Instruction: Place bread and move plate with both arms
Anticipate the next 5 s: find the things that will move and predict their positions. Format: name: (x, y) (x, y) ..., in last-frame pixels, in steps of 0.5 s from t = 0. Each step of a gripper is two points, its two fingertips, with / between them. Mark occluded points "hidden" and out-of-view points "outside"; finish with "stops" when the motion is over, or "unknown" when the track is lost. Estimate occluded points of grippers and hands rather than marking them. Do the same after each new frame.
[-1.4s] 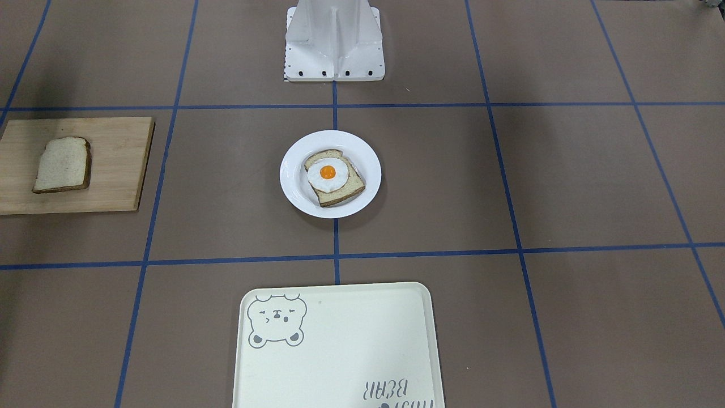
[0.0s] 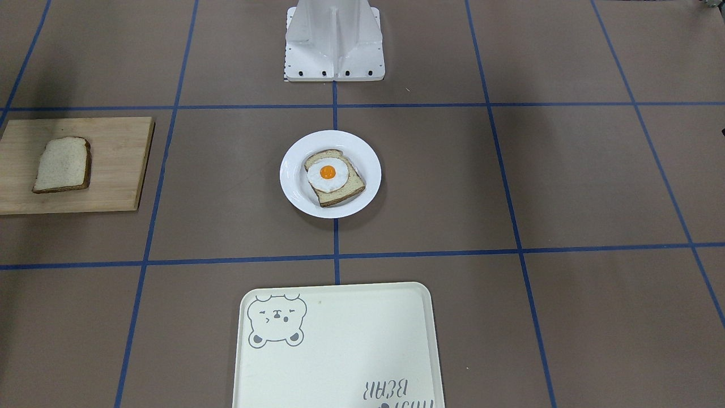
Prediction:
robot's right gripper: outside outside outside outside outside (1, 155)/outside (25, 163)/outside (45, 166)/(8, 174) (47, 166)/(11, 174) (54, 166)/(20, 173) (55, 168)/(30, 173)

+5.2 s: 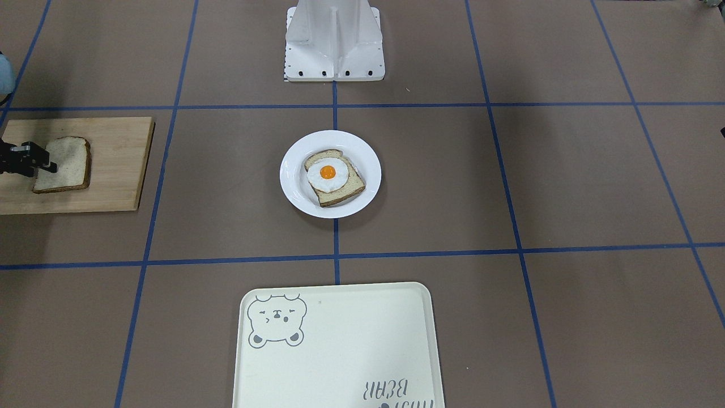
plain bread slice: (63, 164) (74, 162) (84, 159) (113, 158) (190, 158) (267, 158) (325, 158) (330, 161) (334, 164) stops
robot's left gripper: outside/(724, 136) outside/(724, 136) outside/(723, 136) outside/(723, 136) outside/(723, 136) outside/(723, 137) outside/(723, 137) outside/(723, 137) outside/(723, 137) outside/(722, 139) (704, 162)/(667, 160)
robot's right gripper: (54, 169)/(31, 174) (47, 172)/(43, 173) (49, 170)/(47, 171) (76, 161)/(75, 161) (144, 169)/(144, 169) (251, 163)/(250, 163) (310, 154)/(309, 155) (311, 163)/(310, 164) (314, 167)/(314, 167) (317, 164)/(308, 172) (291, 165)/(260, 189)

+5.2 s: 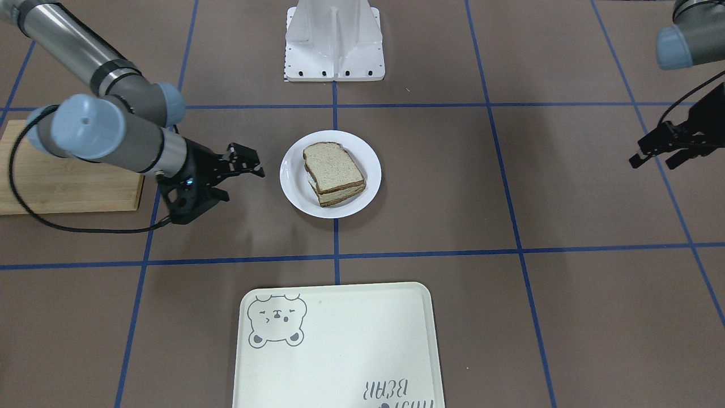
plain bread slice: (333, 167) (333, 167) (333, 167) (333, 167) (333, 167) (333, 167) (332, 167) (328, 167) (323, 168) (317, 172) (326, 229)
white round plate: (331, 173) (331, 173) (331, 173) (331, 173) (331, 173) (331, 173) (329, 174) (326, 175) (321, 176) (317, 180) (327, 237)
bread slice with fried egg: (334, 178) (334, 178) (334, 178) (334, 178) (334, 178) (334, 178) (333, 179) (330, 180) (326, 181) (322, 185) (331, 241)
robot's left gripper: (664, 167)/(630, 165) (500, 165)/(470, 167) (417, 147)/(388, 148) (406, 155)/(379, 155) (394, 162)/(370, 160) (382, 159)/(363, 157) (371, 156)/(356, 153) (362, 156)/(354, 154) (356, 154)/(354, 154) (351, 153)/(350, 153) (343, 177)/(342, 177)
robot's right gripper: (258, 174)/(226, 196) (151, 201)/(117, 215) (72, 211)/(31, 224) outside outside stops

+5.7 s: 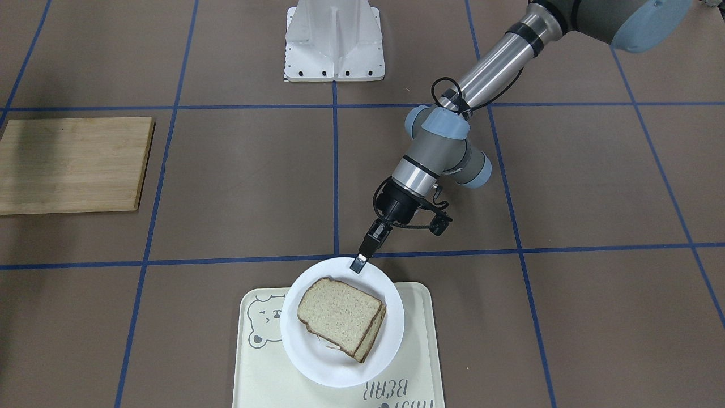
plain bread slice: (339, 315) (338, 341) stops
white round plate: (342, 322) (341, 345) stops
bread slice with fried egg: (344, 324) (343, 347) stops
robot's left gripper: (355, 268)/(354, 268) (351, 293)/(351, 294) (344, 297)/(344, 298) (347, 273)/(343, 284) (380, 230)/(375, 240) (473, 230)/(463, 230) (638, 242)/(612, 239) outside/(704, 226) outside/(721, 191) outside/(715, 167) outside/(712, 159)

